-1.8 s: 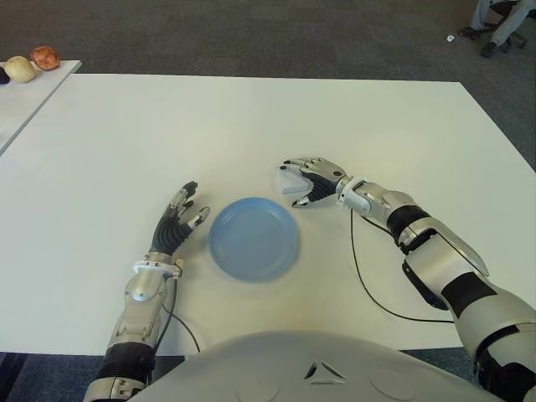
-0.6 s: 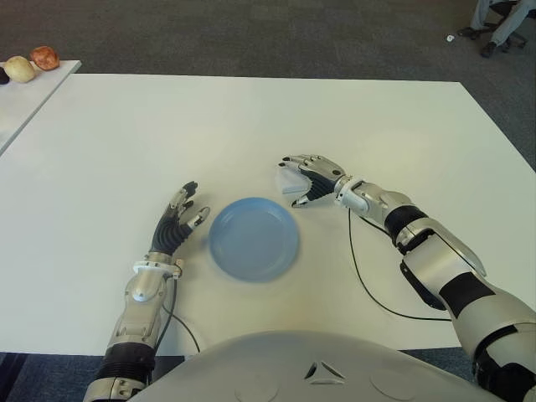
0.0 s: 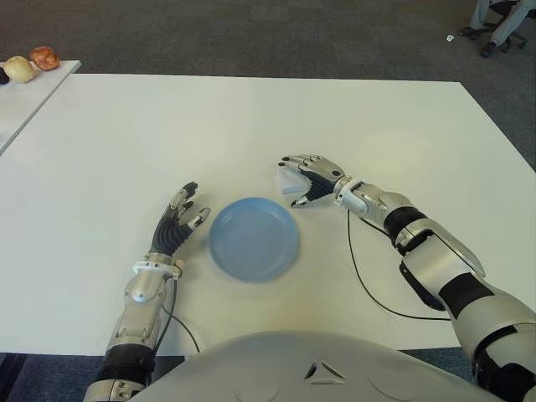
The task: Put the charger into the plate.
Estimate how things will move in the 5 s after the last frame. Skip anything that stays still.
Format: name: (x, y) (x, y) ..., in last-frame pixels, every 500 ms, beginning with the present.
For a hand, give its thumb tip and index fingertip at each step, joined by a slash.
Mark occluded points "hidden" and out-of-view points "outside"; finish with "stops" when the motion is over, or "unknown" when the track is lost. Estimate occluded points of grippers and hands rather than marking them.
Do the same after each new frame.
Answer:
white charger: (293, 180) (298, 183) (301, 189) (302, 191) (305, 193) (307, 195) (310, 197) (314, 199) stops
right robot hand: (291, 204)/(278, 164) (307, 205)/(291, 173) (316, 206)/(297, 178) (319, 208)/(299, 181) (324, 212)/(302, 183) (330, 217)/(306, 185) (340, 223)/(314, 190) (350, 228)/(323, 195) (359, 233)/(330, 199) (359, 231)/(330, 196) (337, 213)/(320, 173)

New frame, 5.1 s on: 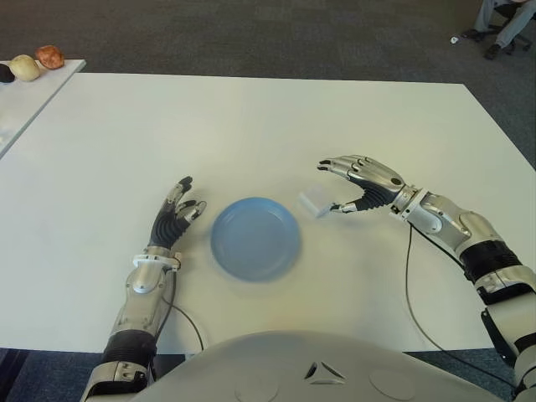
left robot hand: (205, 203)/(190, 178) (205, 199)/(189, 175) (204, 195)/(188, 173) (205, 194)/(189, 171) (205, 193)/(190, 170) (206, 192)/(191, 169) (206, 192)/(191, 169) (206, 192)/(191, 169) (206, 193)/(191, 170) (206, 194)/(190, 170) (206, 197)/(191, 172)
right robot hand: (331, 209)/(317, 168) (317, 200)/(310, 156) (301, 191)/(302, 149) (301, 193)/(311, 155) (301, 195)/(319, 160) (301, 197)/(327, 166) (302, 200)/(328, 169) (301, 204)/(326, 172) (299, 204)/(324, 173) (296, 201)/(322, 171) (296, 199)/(322, 171)

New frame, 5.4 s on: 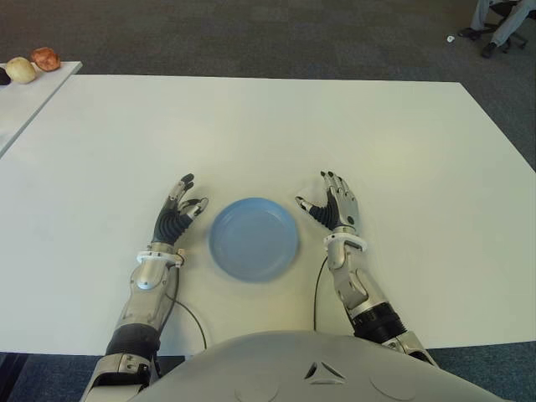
right robot hand: (296, 198)/(322, 173) (295, 198)/(321, 173) (295, 197)/(320, 172) (295, 196)/(320, 170) (295, 200)/(319, 174) (295, 206)/(318, 178) (296, 209)/(319, 181) (296, 208)/(320, 180) (297, 207)/(321, 180) (298, 205)/(322, 179) (299, 202)/(325, 176)

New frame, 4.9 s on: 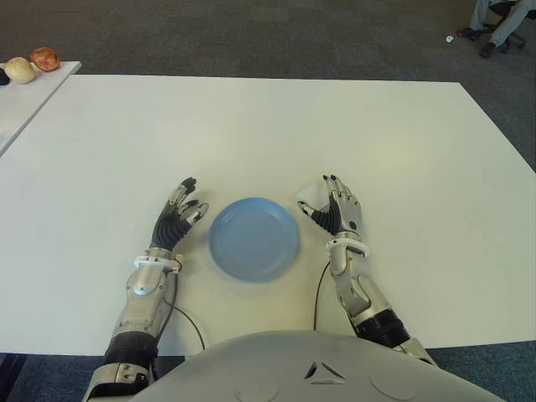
left robot hand: (207, 204)/(193, 178) (206, 206)/(193, 180) (207, 209)/(193, 182) (207, 212)/(193, 184) (206, 215)/(192, 187) (206, 214)/(192, 187) (207, 214)/(192, 187) (208, 213)/(193, 186) (206, 207)/(191, 181) stops
right robot hand: (298, 203)/(324, 177) (300, 200)/(326, 174) (300, 200)/(326, 174) (300, 200)/(326, 175) (300, 201)/(326, 177) (300, 200)/(326, 177) (301, 198)/(326, 176) (302, 197)/(327, 176) (304, 193)/(330, 173) stops

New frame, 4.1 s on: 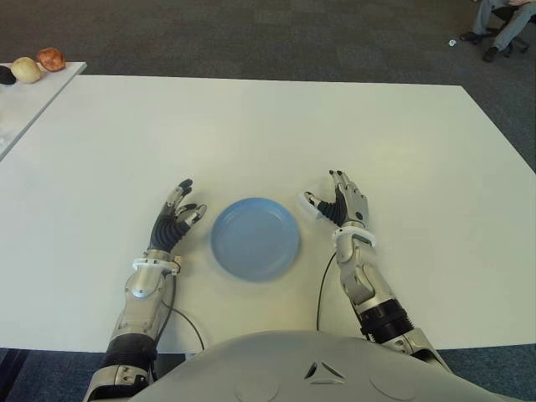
right robot hand: (305, 193)/(331, 172) (305, 192)/(331, 171) (306, 191)/(331, 170) (306, 192)/(332, 170) (305, 197)/(331, 174) (303, 202)/(331, 178) (301, 206)/(328, 182) (299, 209)/(325, 185) (299, 213)/(323, 187) (300, 213)/(321, 185) (301, 213)/(321, 183)

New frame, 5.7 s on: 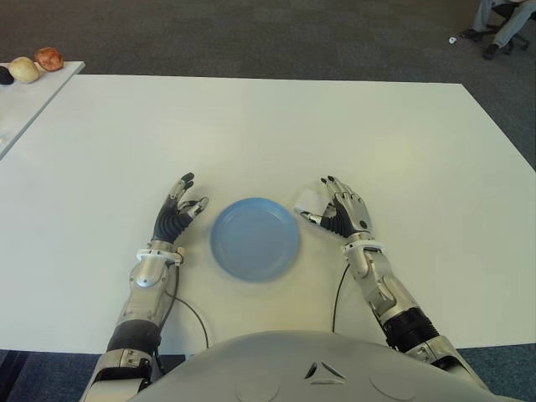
white charger: (312, 203) (312, 203) (312, 203) (312, 205) (313, 206) (313, 207) (313, 208) (317, 205) (323, 195) (326, 175) (325, 164)
right robot hand: (301, 214)/(322, 180) (301, 214)/(322, 180) (301, 214)/(324, 178) (302, 216)/(324, 185) (303, 219)/(325, 192) (303, 220)/(325, 195) (303, 222)/(325, 196) (309, 221)/(329, 191) (315, 212)/(335, 180) (315, 194)/(340, 162) (312, 184)/(339, 151)

